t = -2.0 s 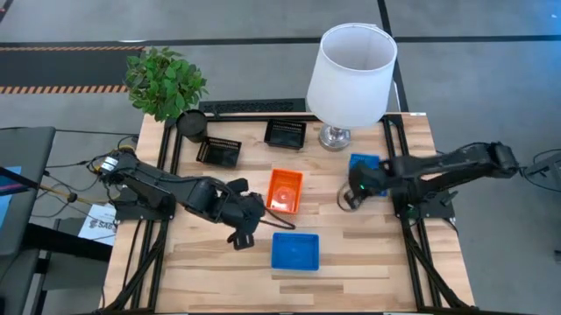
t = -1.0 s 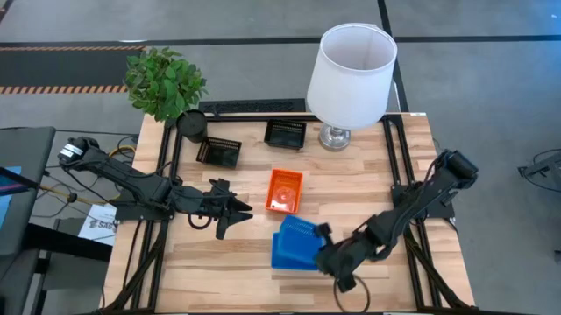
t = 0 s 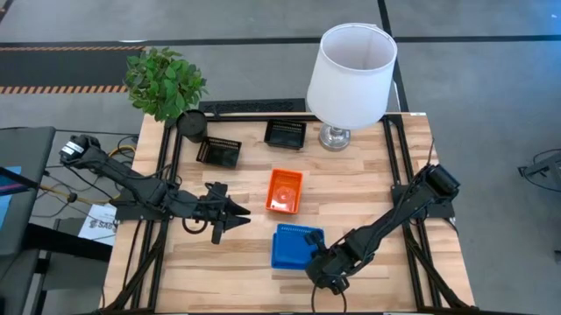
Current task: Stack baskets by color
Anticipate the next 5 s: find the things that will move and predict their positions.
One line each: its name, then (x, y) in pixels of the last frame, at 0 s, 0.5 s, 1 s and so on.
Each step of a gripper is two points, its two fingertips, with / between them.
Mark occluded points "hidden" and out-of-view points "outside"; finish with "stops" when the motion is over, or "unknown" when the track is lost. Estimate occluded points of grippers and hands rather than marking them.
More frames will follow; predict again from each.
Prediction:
black plastic basket: (218, 152) (218, 152) (218, 152) (218, 152) (218, 152) (218, 152) (235, 139) (252, 126) (269, 113) (274, 121) (279, 130)
robot's left gripper: (251, 214)/(251, 220) (251, 210)/(251, 216) (248, 189)/(251, 193) (235, 154)/(240, 157) (239, 150)/(245, 152) (237, 149)/(243, 152) (237, 157)/(242, 159) (259, 160)/(259, 160) (281, 114)/(281, 114) (286, 117)/(286, 117) (285, 119)/(287, 119)
robot's right gripper: (315, 270)/(312, 265) (316, 271)/(311, 263) (336, 247)/(333, 234) (347, 211)/(346, 201) (339, 187)/(339, 178) (332, 182)/(333, 174) stops

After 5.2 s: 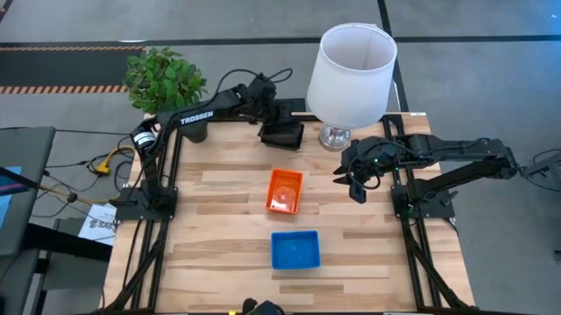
robot's left gripper: (284, 119)/(288, 119) (280, 112)/(288, 114) (258, 128)/(262, 135) (237, 146)/(237, 154) (221, 164)/(221, 165) (216, 161)/(216, 161) (213, 163)/(213, 163) (214, 168)/(214, 168) (217, 166)/(217, 166) stops
robot's right gripper: (332, 182)/(333, 174) (332, 182)/(333, 174) (315, 199)/(316, 192) (303, 205)/(305, 199) (315, 235)/(315, 232) (319, 205)/(319, 205) (337, 176)/(337, 175) (348, 174)/(348, 174) (351, 175)/(351, 175) (348, 179)/(348, 177) (348, 179)/(348, 177)

